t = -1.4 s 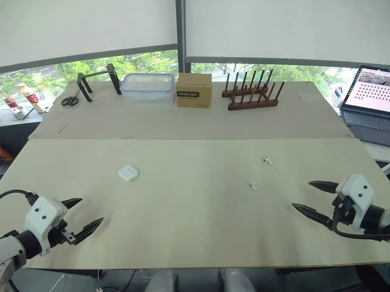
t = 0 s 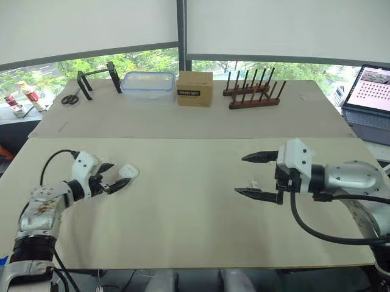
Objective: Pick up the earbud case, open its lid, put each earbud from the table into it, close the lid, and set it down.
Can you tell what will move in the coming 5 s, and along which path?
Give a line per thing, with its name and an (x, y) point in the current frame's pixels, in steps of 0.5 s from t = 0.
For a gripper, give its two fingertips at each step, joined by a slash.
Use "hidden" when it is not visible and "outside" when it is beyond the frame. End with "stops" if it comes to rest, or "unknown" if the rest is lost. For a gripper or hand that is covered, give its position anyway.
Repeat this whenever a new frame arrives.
white earbud case: (129, 173) (152, 171) (176, 170) (196, 169) (202, 170) (208, 171) (216, 176) (218, 181) stops
left gripper: (115, 164)/(132, 178) (145, 162)/(158, 178) (176, 159)/(184, 179) (201, 157)/(205, 179) (203, 154)/(206, 181) (206, 152)/(208, 183) (205, 158)/(207, 188) (211, 165)/(212, 192) (215, 174)/(216, 190) (214, 178)/(216, 188) (212, 178)/(216, 189)
right gripper: (241, 159)/(234, 189) (232, 163)/(224, 187) (223, 166)/(213, 186) (215, 169)/(205, 184) (213, 172)/(206, 182) (211, 174)/(207, 181) (219, 174)/(215, 184) (222, 176)/(219, 189) (220, 177)/(218, 190) (220, 170)/(217, 186) (221, 157)/(216, 180)

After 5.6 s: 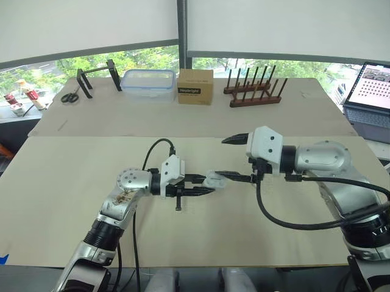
white earbud case: (215, 180) (199, 160) (189, 152) (191, 152) (194, 155) (195, 160) (196, 166) (196, 172) (197, 174) stops
white earbud: hidden hidden (254, 184) (254, 184) (254, 184) (260, 192) (273, 210) (286, 229) (292, 237) (293, 237) hidden
left gripper: (210, 178)/(216, 190) (195, 162)/(202, 170) (185, 155)/(193, 161) (187, 154)/(196, 161) (190, 157)/(198, 164) (191, 162)/(199, 168) (191, 168)/(199, 174) (192, 173)/(200, 180) (193, 176)/(201, 183) stops
right gripper: (221, 142)/(214, 172) (270, 167)/(256, 191) (303, 190)/(283, 208) (283, 182)/(263, 198) (258, 177)/(245, 186) (256, 187)/(251, 191) (268, 203)/(265, 212) (279, 220)/(280, 233) (287, 224)/(289, 241) (291, 222)/(293, 243) (291, 228)/(292, 248)

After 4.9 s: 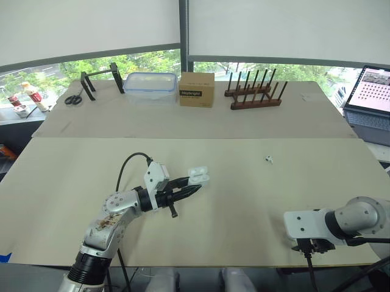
right gripper: (291, 231)/(291, 248) (291, 219)/(294, 245) (281, 213)/(284, 229) (294, 219)/(300, 233) (300, 217)/(307, 231) (296, 216)/(309, 239) (299, 217)/(310, 240) (303, 207)/(305, 225) (302, 228)/(302, 242) (298, 228)/(298, 241) (293, 229)/(294, 241)

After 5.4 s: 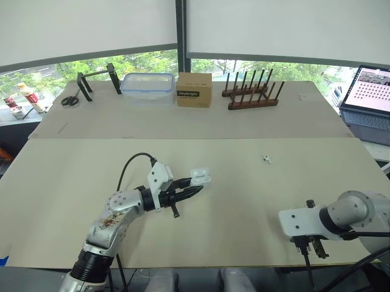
white earbud case: (200, 178) (203, 164) (204, 137) (200, 126) (201, 127) (200, 128) (195, 131) (193, 136) (194, 138) (195, 139) (195, 143)
white earbud: hidden hidden (207, 142) (198, 121) (197, 125) (200, 130) (193, 135) (191, 140) (192, 142) (193, 144) (192, 147)
white earbud: (268, 159) (268, 159) hidden hidden hidden hidden (268, 159) (268, 159) (268, 159) (268, 159) (262, 194)
left gripper: (197, 179)/(204, 186) (199, 166)/(206, 173) (200, 139)/(208, 146) (197, 130)/(206, 136) (197, 131)/(206, 139) (196, 132)/(204, 140) (191, 135)/(200, 141) (189, 140)/(199, 145) (190, 141)/(200, 147) (191, 142)/(200, 148) (190, 146)/(200, 152)
right gripper: (290, 230)/(291, 241) (258, 200)/(257, 208) (207, 138)/(203, 143) (200, 117)/(194, 120) (199, 123)/(192, 126) (208, 127)/(190, 134) (264, 150)/(242, 163) (304, 172)/(279, 183) (291, 165)/(271, 172) (268, 154)/(257, 157) (263, 176)/(258, 181)

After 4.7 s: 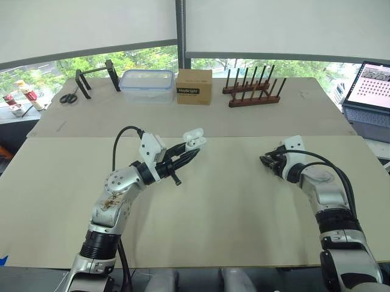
white earbud case: (195, 139) (194, 145) (202, 150) (201, 151) (201, 154) (201, 155) (201, 156) (202, 151) (204, 146) (205, 141) (204, 141)
white earbud: (193, 144) (191, 149) (199, 154) (198, 155) (198, 157) (198, 159) (199, 160) (199, 155) (200, 149) (200, 144) (200, 144)
white earbud: hidden (262, 194) (302, 237) (305, 237) (306, 238) hidden hidden hidden hidden (209, 131) (209, 139)
left gripper: (191, 142)/(200, 148) (190, 148)/(199, 155) (197, 153)/(207, 159) (197, 154)/(206, 160) (196, 156)/(206, 162) (197, 157)/(206, 164) (197, 159)/(206, 165) (198, 153)/(207, 160) (199, 148)/(209, 154) (200, 143)/(210, 149) (200, 143)/(210, 150)
right gripper: (265, 155)/(260, 157) (261, 190)/(258, 196) (296, 233)/(299, 242) (298, 228)/(303, 244) (301, 226)/(307, 244) (300, 228)/(304, 243) (300, 230)/(300, 241) (270, 195)/(268, 205) (239, 160)/(236, 168) (209, 125)/(204, 132) (212, 130)/(204, 140)

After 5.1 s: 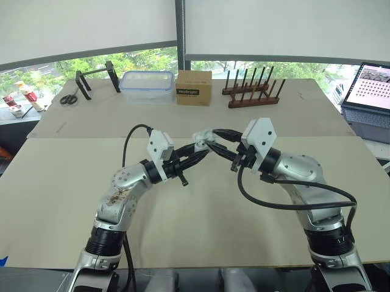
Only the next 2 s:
white earbud case: (204, 141) (209, 148) (226, 168) (219, 174) (211, 180)
white earbud: (200, 144) (205, 151) (221, 170) hidden hidden
white earbud: (208, 141) (214, 149) (232, 170) hidden hidden
left gripper: (200, 144)/(210, 150) (204, 150)/(213, 158) (219, 168)/(227, 178) (212, 172)/(220, 180) (204, 176)/(212, 182)
right gripper: (212, 131)/(204, 141) (237, 116)/(227, 131) (222, 150)/(221, 153) (230, 163)/(228, 166) (238, 176)/(236, 179)

